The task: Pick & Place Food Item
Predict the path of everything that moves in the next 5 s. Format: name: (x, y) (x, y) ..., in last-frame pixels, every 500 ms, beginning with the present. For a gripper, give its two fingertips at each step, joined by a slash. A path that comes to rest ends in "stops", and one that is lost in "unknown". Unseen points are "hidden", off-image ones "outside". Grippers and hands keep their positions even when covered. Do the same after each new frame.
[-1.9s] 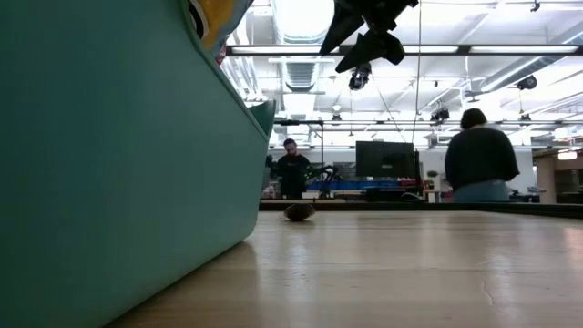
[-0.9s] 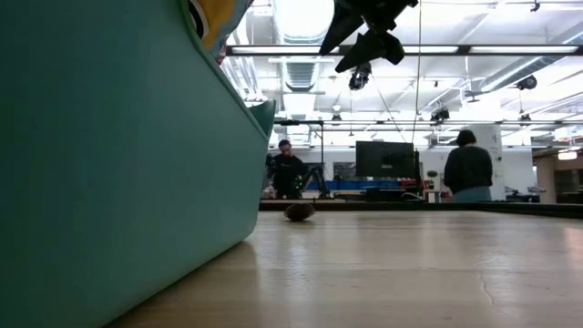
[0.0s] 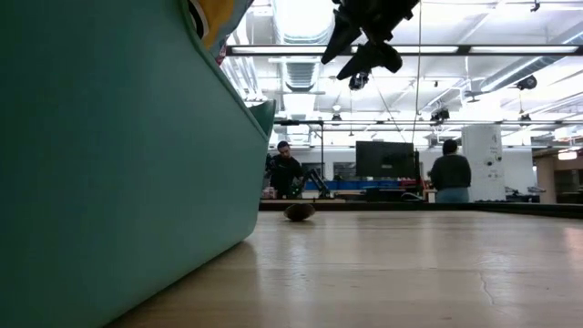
metal spoon: (299, 212) (299, 212) (299, 212) (299, 212) (299, 212) (298, 212) (289, 210) (281, 202) (280, 159) (276, 74) hidden
robot's right gripper: (324, 62)/(337, 77) (311, 96)/(324, 117) (298, 148)/(316, 169) (303, 181)/(325, 202) (289, 199)/(312, 221) (299, 211)/(312, 223) (305, 218)/(308, 221) (303, 216)/(303, 216) (294, 167)/(294, 167) (296, 100)/(296, 100) (293, 17)/(293, 17)

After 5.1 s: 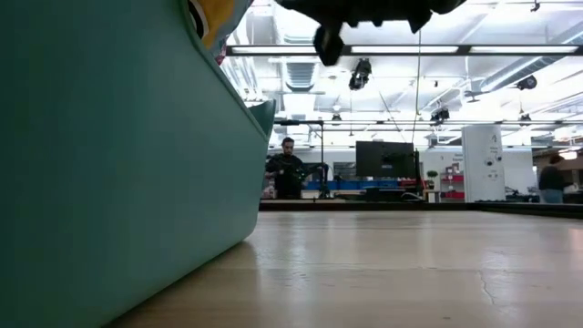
robot's right gripper: (288, 5)/(288, 5) outside outside (4, 51)/(4, 51) (8, 68)/(8, 68) (9, 66)/(10, 66) outside/(16, 70) outside/(21, 14) outside outside outside

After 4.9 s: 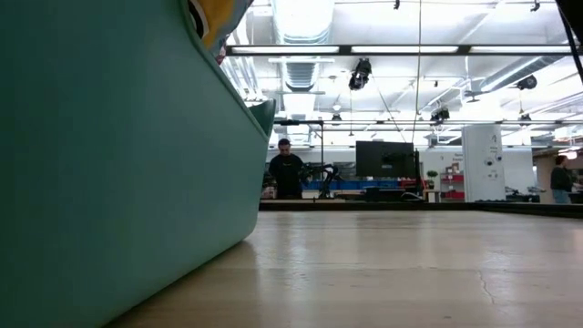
robot's right gripper: outside outside outside outside (447, 19)/(439, 31) (463, 41)/(455, 52) (471, 62)/(462, 72) (470, 77)/(462, 87) stops

